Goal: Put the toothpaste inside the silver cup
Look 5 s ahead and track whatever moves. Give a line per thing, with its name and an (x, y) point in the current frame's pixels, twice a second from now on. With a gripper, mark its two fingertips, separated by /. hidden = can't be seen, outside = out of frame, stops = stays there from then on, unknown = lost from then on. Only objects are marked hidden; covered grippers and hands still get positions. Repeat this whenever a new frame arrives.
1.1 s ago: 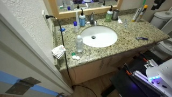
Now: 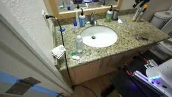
white and purple toothpaste tube: (120, 20) (120, 20) (120, 20) (120, 20) (120, 20) (120, 20) (120, 20) (120, 20) (121, 20) (121, 16) (123, 11)
gripper: (140, 6)/(134, 7) (134, 10)/(128, 10) (131, 13)/(125, 13) (129, 15)/(122, 15) (126, 18)/(119, 18) (124, 20)/(117, 20) (124, 20)/(117, 20) (124, 21)/(118, 21) (122, 20)/(119, 20) (121, 19)/(121, 19) (124, 14)/(124, 14)

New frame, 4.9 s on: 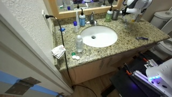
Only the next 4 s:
white and purple toothpaste tube: (122, 12) (126, 7) (126, 5) (121, 6) (119, 7) (117, 7) (116, 7) (116, 10) (115, 12)
gripper: (123, 16)/(123, 16) (128, 8)/(128, 8) (127, 7)/(127, 7) (121, 5)/(121, 5) (120, 10)/(120, 10) (117, 8)/(117, 7) (116, 9)/(116, 9) (118, 10)/(117, 9) (122, 7)/(120, 3)

